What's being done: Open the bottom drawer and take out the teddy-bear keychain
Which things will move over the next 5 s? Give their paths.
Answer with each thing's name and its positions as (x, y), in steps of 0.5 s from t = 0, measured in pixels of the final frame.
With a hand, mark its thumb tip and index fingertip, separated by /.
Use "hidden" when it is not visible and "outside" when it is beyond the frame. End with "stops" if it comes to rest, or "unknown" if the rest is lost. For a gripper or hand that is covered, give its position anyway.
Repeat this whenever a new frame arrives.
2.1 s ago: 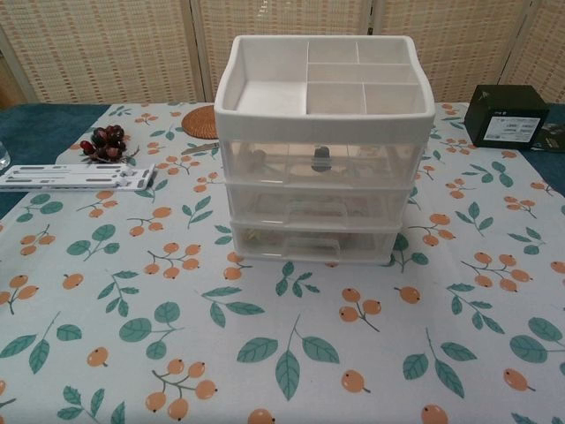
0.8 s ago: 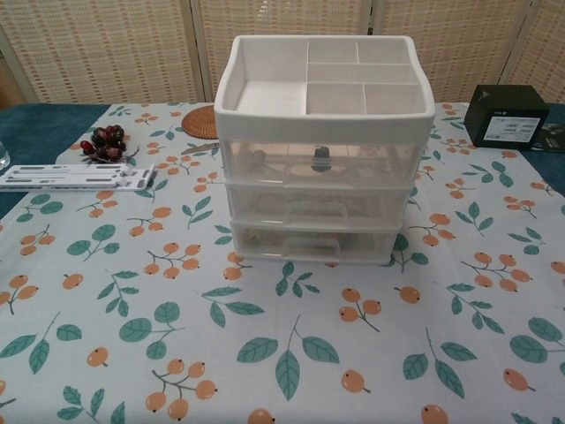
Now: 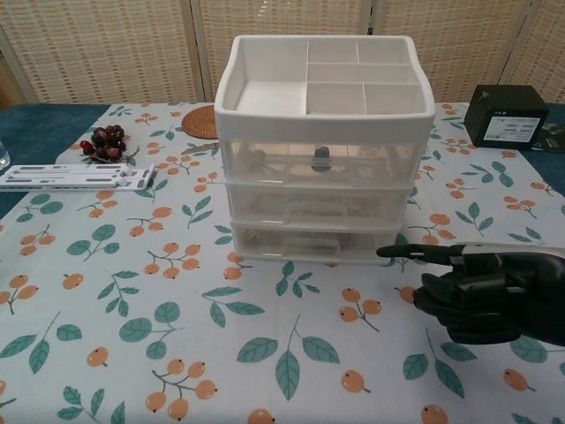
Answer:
clear plastic bottom drawer: (313, 226) (313, 226) (313, 226) (312, 226) (311, 225) (309, 223) (305, 222) (302, 228) stops
white drawer organizer: (320, 144) (320, 144) (320, 144) (319, 144) (317, 143) (314, 140) (308, 140) stops
gold binder clip: (254, 236) (254, 236) (254, 236) (253, 235) (251, 233) (249, 230) (245, 228) (239, 234) stops
five-fingered robot hand: (418, 293)/(377, 252) (350, 284)/(326, 255) (318, 278)/(302, 254) (297, 276)/(285, 253) (294, 274)/(283, 250) (289, 272)/(278, 248) (284, 274)/(271, 249) (280, 290)/(253, 270) (286, 288)/(254, 263) (336, 274)/(304, 226) (340, 281)/(310, 236)

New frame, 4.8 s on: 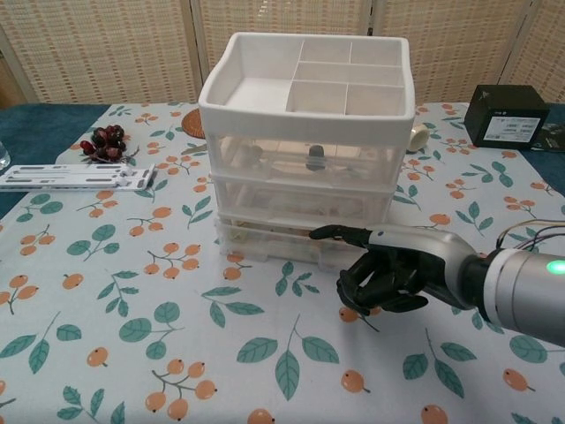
clear plastic bottom drawer: (302, 228) (302, 228) (300, 236) (290, 264) (283, 291) (282, 296) stops
brown teddy-bear keychain: (320, 225) (320, 225) (317, 233) (311, 261) (308, 286) (306, 292) (305, 296) (305, 296) (305, 296) (305, 296) (310, 297)
gold binder clip: (239, 234) (239, 234) (237, 238) (227, 261) (220, 288) (217, 293) stops
five-fingered robot hand: (340, 282)/(310, 235) (341, 279)/(310, 237) (340, 290)/(309, 246) (333, 314)/(291, 281) (342, 341)/(292, 310) (345, 320)/(289, 289) (337, 295)/(278, 257) (325, 283)/(263, 230) (331, 298)/(262, 240) (333, 314)/(264, 264) (328, 314)/(280, 281)

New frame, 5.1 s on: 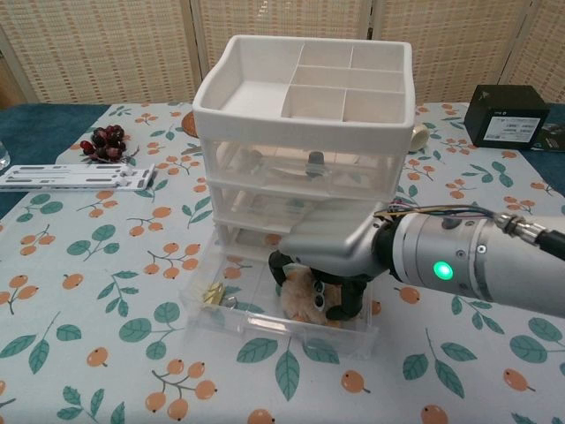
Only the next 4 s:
brown teddy-bear keychain: (312, 297) (322, 296) (323, 293) (319, 282) (305, 248) (387, 216) (438, 245) (412, 258) (411, 259)
five-fingered robot hand: (327, 314)/(283, 284) (321, 309)/(298, 292) (317, 300)/(302, 290) (314, 287)/(301, 280) (317, 254)/(300, 244) (419, 226)/(401, 223) (472, 254)/(456, 254) (456, 269)/(389, 223) (559, 221)/(526, 203)

